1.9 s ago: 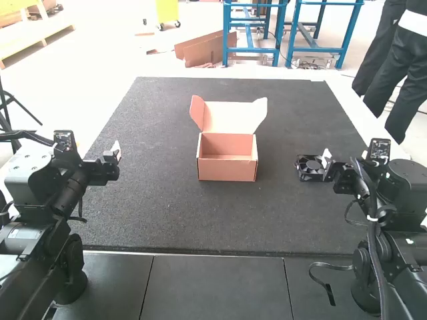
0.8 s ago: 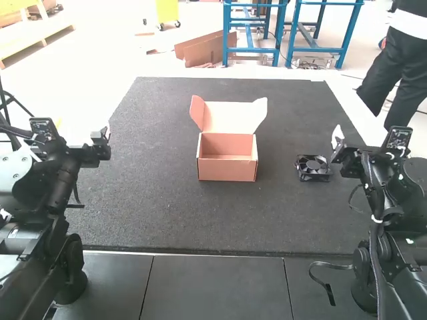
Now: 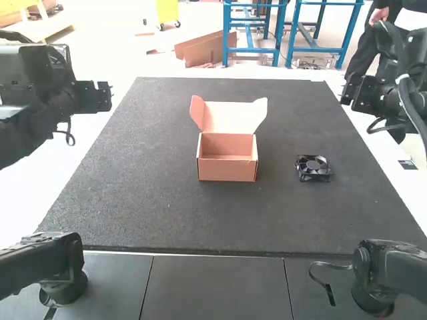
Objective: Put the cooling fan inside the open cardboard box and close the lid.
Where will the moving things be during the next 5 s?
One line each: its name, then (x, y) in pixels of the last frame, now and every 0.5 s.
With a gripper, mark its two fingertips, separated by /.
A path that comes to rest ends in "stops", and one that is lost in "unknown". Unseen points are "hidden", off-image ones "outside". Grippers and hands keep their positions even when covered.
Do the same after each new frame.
black cooling fan: (313, 168) (313, 168) (313, 168) (313, 168) (313, 168) (313, 168) (316, 167) (318, 163) (312, 123) (279, 120) (238, 130)
robot's left gripper: (74, 89)/(112, 86) (111, 112)/(145, 113) (125, 111)/(158, 114) (126, 114)/(159, 118) (128, 113)/(160, 117) (128, 113)/(160, 116) (128, 112)/(160, 116) (128, 112)/(160, 116) (128, 110)/(161, 115) (126, 109)/(159, 113) (119, 105)/(154, 109)
robot's right gripper: (342, 93)/(379, 99) (337, 119)/(372, 120) (341, 134)/(372, 134) (333, 152)/(362, 154) (327, 158)/(354, 161) (326, 164)/(352, 167) (330, 169)/(346, 172) (331, 167)/(331, 167) (337, 126)/(337, 126) (271, 114)/(271, 114) (239, 131)/(239, 131)

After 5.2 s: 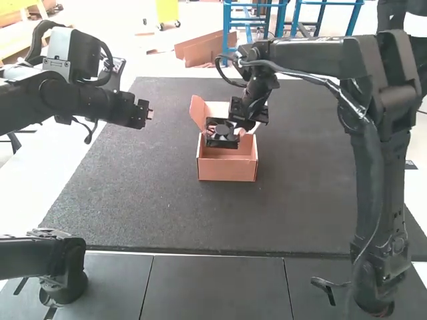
black cooling fan: (222, 133) (227, 145) (232, 156) stops
robot's left gripper: (119, 107)/(154, 111) (119, 105)/(153, 109) (127, 103)/(160, 106) (140, 99)/(171, 102) (152, 94)/(181, 97) (161, 94)/(188, 98) (161, 95)/(188, 99) (161, 95)/(188, 99) (165, 93)/(191, 97) (171, 91)/(197, 95) (172, 96)/(198, 99)
robot's right gripper: (238, 134)/(238, 134) (245, 145)/(245, 145) (229, 131)/(251, 135) (241, 96)/(268, 97) (262, 92)/(288, 90) (256, 99)/(278, 104) (260, 99)/(275, 103) (267, 103)/(270, 103) (268, 103)/(268, 103) (265, 102)/(265, 102) (262, 100)/(262, 100)

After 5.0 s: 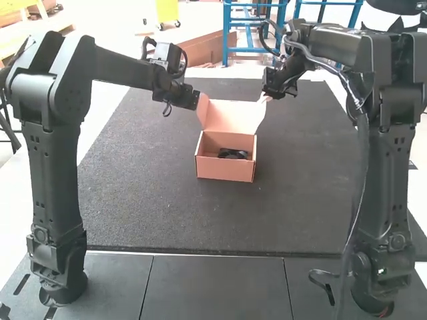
brown cardboard box: (228, 139) (226, 136) (225, 135) (225, 135) (225, 136) (226, 138) (226, 139) (225, 143) (224, 149) stops
robot's left gripper: (172, 96)/(198, 99) (177, 82)/(204, 85) (174, 90)/(203, 94) (157, 84)/(187, 88) (158, 94)/(188, 100) (176, 98)/(204, 103) (177, 103)/(205, 108) (176, 116)/(203, 121) (170, 121)/(198, 125) (159, 103)/(189, 107) (184, 85)/(213, 90)
robot's right gripper: (262, 100)/(262, 100) (258, 101)/(258, 101) (255, 108)/(255, 108) (254, 109)/(254, 109) (254, 111)/(254, 111) (255, 113)/(255, 113) (252, 118)/(252, 118) (252, 130)/(252, 130) (253, 146)/(253, 146) (239, 131)/(265, 133) (281, 106)/(310, 106)

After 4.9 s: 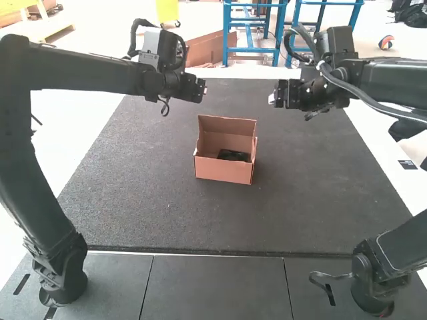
robot's left gripper: (175, 82)/(205, 86) (202, 103)/(230, 110) (195, 132)/(222, 140) (198, 143)/(224, 151) (184, 60)/(216, 62) (173, 49)/(205, 53) (135, 78)/(169, 80) (116, 102)/(151, 103) (109, 127)/(143, 128) (105, 141)/(138, 140) (93, 150)/(126, 145)
robot's right gripper: (272, 102)/(300, 102) (289, 118)/(318, 120) (293, 117)/(321, 121) (292, 118)/(320, 122) (292, 117)/(320, 120) (301, 94)/(331, 92) (303, 101)/(335, 96) (308, 117)/(341, 112) (310, 142)/(343, 135) (316, 153)/(351, 146) (317, 158)/(352, 152)

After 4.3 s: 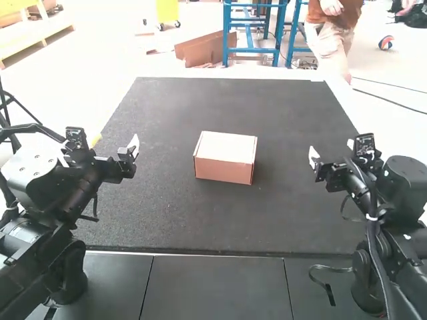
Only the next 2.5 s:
robot's left gripper: (103, 137)/(137, 137) (101, 149)/(134, 146) (85, 151)/(119, 144) (78, 152)/(113, 143) stops
robot's right gripper: (313, 152)/(348, 144) (316, 158)/(351, 151) (317, 158)/(352, 152) (321, 157)/(357, 152) stops

